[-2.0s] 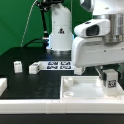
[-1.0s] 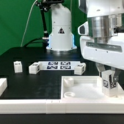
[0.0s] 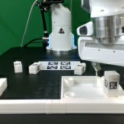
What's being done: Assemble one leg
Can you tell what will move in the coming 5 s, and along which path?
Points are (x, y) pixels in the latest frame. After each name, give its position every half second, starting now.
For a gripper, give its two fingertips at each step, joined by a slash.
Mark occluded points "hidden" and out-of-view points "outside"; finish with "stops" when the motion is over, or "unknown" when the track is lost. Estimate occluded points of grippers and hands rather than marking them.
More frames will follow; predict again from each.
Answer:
gripper: (102, 77)/(123, 81) (100, 78)/outside (103, 79)/(118, 78) (105, 79)/(116, 79) (106, 77)/(115, 80) (107, 77)/(115, 81) (101, 75)/(123, 80) (99, 77)/(123, 78) (97, 79)/(120, 77) (103, 79)/(114, 78) (105, 77)/(116, 78)

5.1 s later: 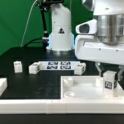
white table leg with tags: (110, 85) (110, 85) (111, 85) (111, 85) (111, 85) (111, 86) (109, 86) (106, 85) (98, 84) stops
white square tabletop: (91, 90) (91, 90) (91, 90) (91, 90) (91, 90) (91, 90) (90, 90) (88, 89) (81, 87) (80, 87) (81, 88)
gripper: (105, 77)/(116, 79) (108, 76)/(115, 79) (104, 75)/(119, 81) (101, 76)/outside (101, 78)/outside (99, 79)/(118, 76) (104, 78)/(114, 77) (103, 78)/(114, 78) (97, 76)/(107, 79) (91, 75)/(102, 79) (88, 74)/(106, 81)

